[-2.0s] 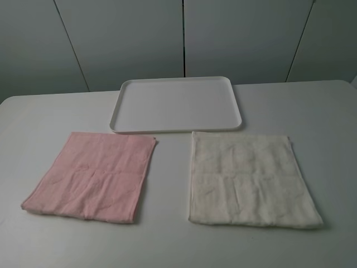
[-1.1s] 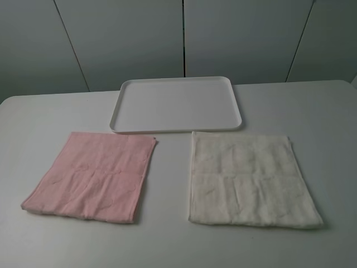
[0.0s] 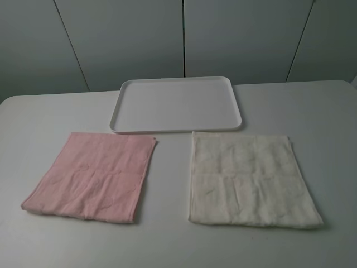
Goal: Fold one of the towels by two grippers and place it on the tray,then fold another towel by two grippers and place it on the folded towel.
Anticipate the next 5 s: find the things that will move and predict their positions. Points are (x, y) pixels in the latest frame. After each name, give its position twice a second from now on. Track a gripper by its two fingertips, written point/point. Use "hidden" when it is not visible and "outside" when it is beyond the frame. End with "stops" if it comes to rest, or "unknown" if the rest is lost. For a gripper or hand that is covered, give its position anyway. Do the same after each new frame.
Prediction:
left gripper: outside outside (73, 49)/(76, 42) (138, 123)/(140, 110) (171, 176)/(173, 161) (179, 213)/(184, 200) (186, 244)/(193, 233) stops
right gripper: outside outside (316, 38)/(320, 50) (324, 98)/(325, 133) (323, 135)/(328, 181) (316, 152)/(330, 202) (310, 167)/(331, 220) (311, 180)/(331, 232) (315, 200)/(329, 251) (313, 208)/(323, 256) (316, 211)/(326, 251)

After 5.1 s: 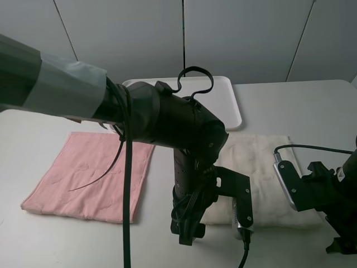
cream towel: (249, 180) (250, 181) (250, 182) (251, 183) (250, 181) (249, 179) (247, 172) (243, 158) (242, 153) (240, 153) (239, 153)
left gripper: (186, 244)/(194, 233) (188, 243)/(195, 232) (190, 241)/(197, 230) (193, 240)/(199, 229) (194, 237)/(198, 228) (196, 233)/(199, 226) (199, 216)/(201, 211) (206, 175)/(208, 172) (209, 155)/(214, 150) (198, 147)/(208, 141) (182, 145)/(201, 144)
right gripper: (316, 211)/(327, 250) (312, 211)/(319, 237) (310, 211)/(314, 228) (307, 211)/(308, 219) (307, 205)/(308, 213) (307, 197)/(307, 204) (304, 180)/(304, 186) (289, 151)/(292, 157) (268, 146)/(274, 153) (260, 136)/(272, 145) (260, 139)/(284, 145)

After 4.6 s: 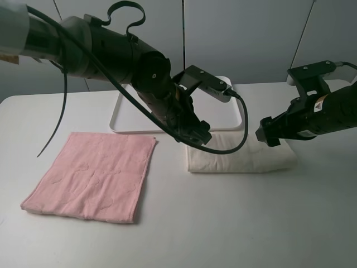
left gripper: (196, 146)/(208, 140) (180, 145)/(200, 144) (164, 143)/(193, 149) (159, 146)/(191, 152) (160, 151)/(191, 155) (161, 152)/(191, 157) stops
right gripper: (259, 135)/(272, 144) (260, 140)/(285, 145) (261, 144)/(299, 147) (263, 150)/(303, 151) (262, 148)/(301, 148) (266, 146)/(304, 148) (268, 148)/(305, 149) (267, 151)/(300, 149) (269, 154)/(296, 151) (272, 157)/(292, 152) (261, 150)/(276, 146)

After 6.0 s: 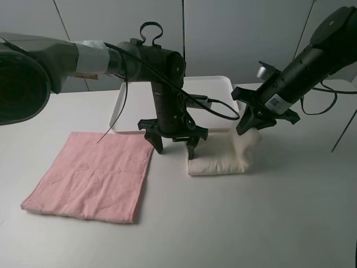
cream towel: (223, 152) (213, 152) (208, 151) (204, 149) (203, 149) (202, 149) (202, 149) (202, 149) (201, 150) (197, 145) (194, 119)
left gripper: (160, 153)/(190, 159) (159, 154)/(189, 160) (161, 145)/(191, 150) (166, 115)/(196, 116) (165, 97)/(195, 97) (163, 97)/(193, 96) (165, 97)/(194, 96) (165, 97)/(194, 95) (165, 97)/(194, 95) (162, 92)/(191, 91) (144, 86)/(171, 86)
right gripper: (239, 133)/(243, 132) (215, 141)/(218, 142) (209, 139)/(211, 141) (208, 135)/(210, 138) (201, 127)/(208, 135) (195, 118)/(209, 134) (213, 127)/(229, 141) (214, 140)/(231, 151) (211, 147)/(222, 154) (208, 142)/(211, 145) (203, 110)/(206, 114)

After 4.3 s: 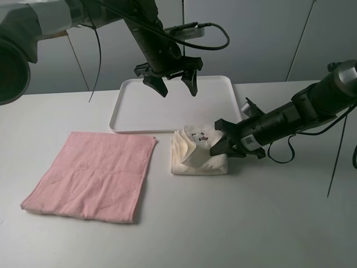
cream towel: (199, 151) (194, 137) (193, 94) (183, 94) (173, 94) (168, 97) (170, 101) (171, 101) (171, 101) (171, 101) hidden
left gripper: (165, 97)/(194, 95) (159, 87)/(187, 86) (122, 85)/(148, 87) (112, 96)/(137, 99) (101, 106)/(126, 111) (95, 113)/(119, 119) (88, 111)/(112, 119) (67, 115)/(90, 125) (39, 132)/(59, 141) (15, 169)/(25, 172) (3, 216)/(11, 213)
right gripper: (210, 151)/(214, 154) (205, 130)/(208, 134) (200, 84)/(203, 87) (190, 85)/(193, 88) (180, 87)/(183, 90) (173, 87)/(183, 93) (177, 74)/(198, 82) (189, 68)/(216, 69) (202, 95)/(231, 90) (162, 158)/(189, 146) (141, 215)/(153, 206)

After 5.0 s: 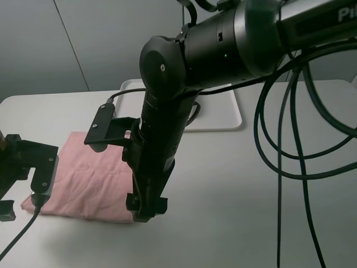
left gripper: (2, 219)/(10, 217) (1, 231)/(13, 228) (0, 236)/(18, 232) (1, 232)/(21, 228) (5, 224)/(29, 218) (9, 215)/(37, 208) (2, 221)/(31, 213) (0, 233)/(16, 227) (0, 234)/(17, 228) (3, 231)/(19, 227) (8, 226)/(22, 223)
right gripper: (139, 220)/(151, 211) (140, 230)/(146, 219) (139, 233)/(145, 221) (136, 240)/(140, 227) (136, 236)/(139, 225) (136, 233)/(139, 223) (137, 232)/(140, 224) stops

